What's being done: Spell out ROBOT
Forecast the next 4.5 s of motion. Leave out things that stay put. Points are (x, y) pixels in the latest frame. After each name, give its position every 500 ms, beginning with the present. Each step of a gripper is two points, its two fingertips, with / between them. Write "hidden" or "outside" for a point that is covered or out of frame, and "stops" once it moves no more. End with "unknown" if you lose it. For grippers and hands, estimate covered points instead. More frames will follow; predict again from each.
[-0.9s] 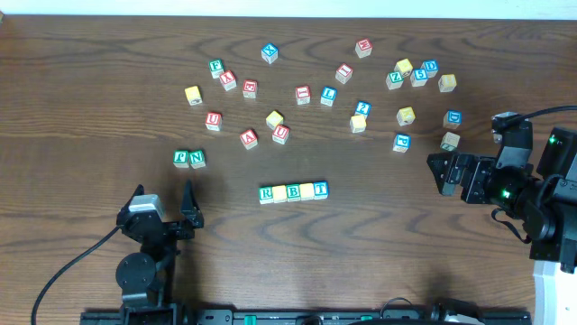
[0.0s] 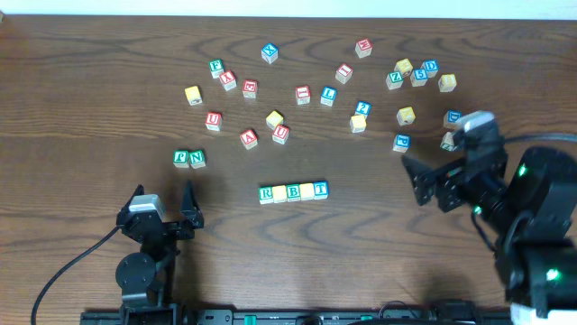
robot's left gripper: (144, 187)/(188, 183) (144, 187)/(188, 183) (144, 187)/(188, 183) (143, 187)/(188, 183) (143, 187)/(188, 183) (143, 187)/(188, 183) (143, 187)/(188, 183) (143, 187)/(188, 183) (158, 184)/(203, 185) (160, 184)/(204, 185)
robot's right gripper: (404, 158)/(453, 134) (374, 185)/(419, 149) (375, 205)/(419, 176) (383, 198)/(430, 182) (386, 196)/(432, 182) (398, 190)/(446, 182) stops

